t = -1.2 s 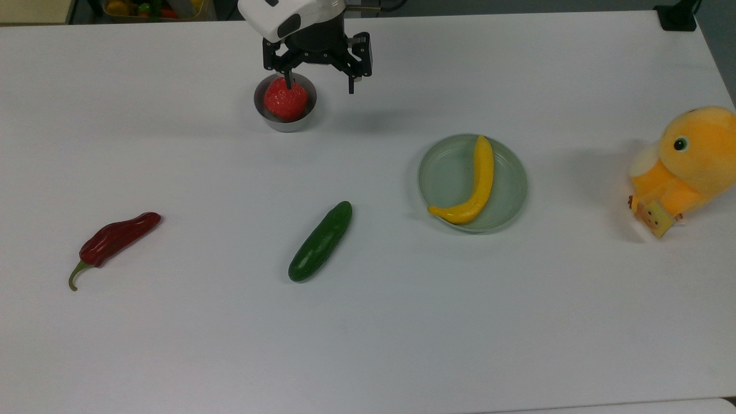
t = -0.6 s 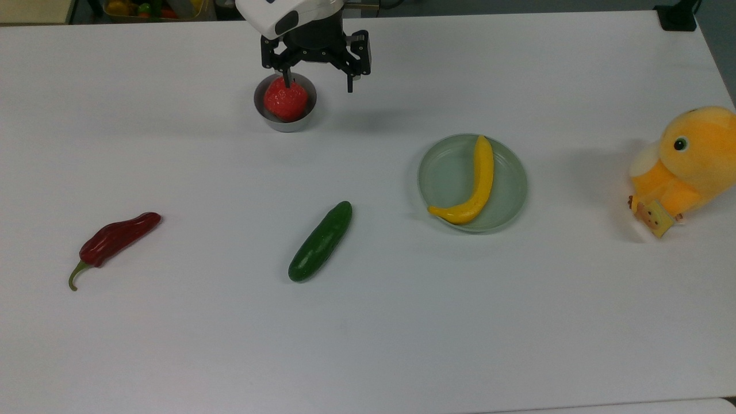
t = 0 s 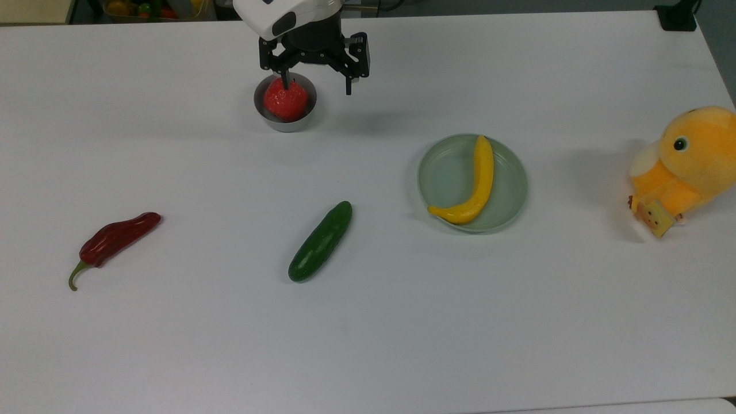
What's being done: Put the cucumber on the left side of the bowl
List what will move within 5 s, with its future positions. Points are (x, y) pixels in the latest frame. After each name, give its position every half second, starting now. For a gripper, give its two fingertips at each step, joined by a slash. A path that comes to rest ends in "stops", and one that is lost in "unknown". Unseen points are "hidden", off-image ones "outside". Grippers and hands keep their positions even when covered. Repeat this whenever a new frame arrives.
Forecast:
green cucumber: (320, 241) (320, 241) (320, 241) (320, 241) (320, 241) (319, 242) (317, 236) (323, 197) (340, 164) (344, 138) (344, 113)
gripper: (290, 85)/(346, 89) (282, 102)/(338, 111) (290, 149)/(335, 173) (305, 199)/(342, 229) (311, 215)/(347, 246) (319, 229)/(339, 246) (320, 227)/(339, 241) (321, 183)/(344, 193) (334, 152)/(358, 158) (332, 111)/(356, 112) (330, 99)/(352, 96)

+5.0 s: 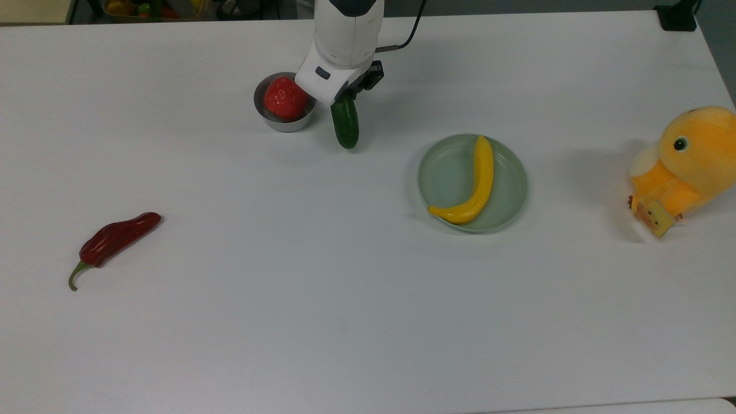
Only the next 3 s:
gripper: (330, 99)/(352, 96) (318, 99)/(361, 91) (313, 99)/(362, 95) (288, 99)/(342, 108) (263, 96)/(317, 108) (266, 92)/(321, 99) (267, 82)/(323, 89)

